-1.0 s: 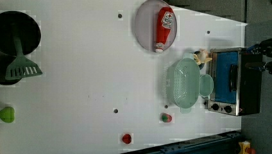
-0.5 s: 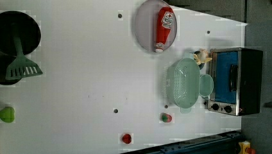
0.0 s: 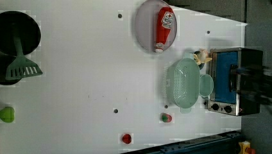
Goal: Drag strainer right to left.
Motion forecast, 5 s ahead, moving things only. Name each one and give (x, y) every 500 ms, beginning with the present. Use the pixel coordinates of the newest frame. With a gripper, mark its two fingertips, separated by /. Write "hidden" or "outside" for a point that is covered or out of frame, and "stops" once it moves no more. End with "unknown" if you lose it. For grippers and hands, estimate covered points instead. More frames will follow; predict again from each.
green oval strainer: (183, 83) (183, 83) (183, 83) (180, 82) (174, 83) (164, 84) (154, 85) (138, 85) (123, 85) (115, 85) (106, 83)
black two-finger gripper: (231, 71)/(235, 92) (179, 78)/(184, 95) (175, 71)/(175, 89) (167, 73)/(169, 91) (164, 74)/(167, 92) (152, 74)/(154, 93) (139, 74)/(141, 94) (121, 74)/(124, 94) (105, 75)/(108, 96) (96, 75)/(98, 97) (86, 72)/(87, 93)

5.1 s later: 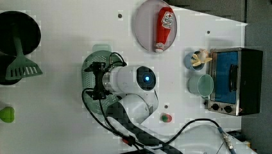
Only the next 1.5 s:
black two-finger gripper: (84, 71)/(85, 92) (110, 76)/(119, 97) outside outside

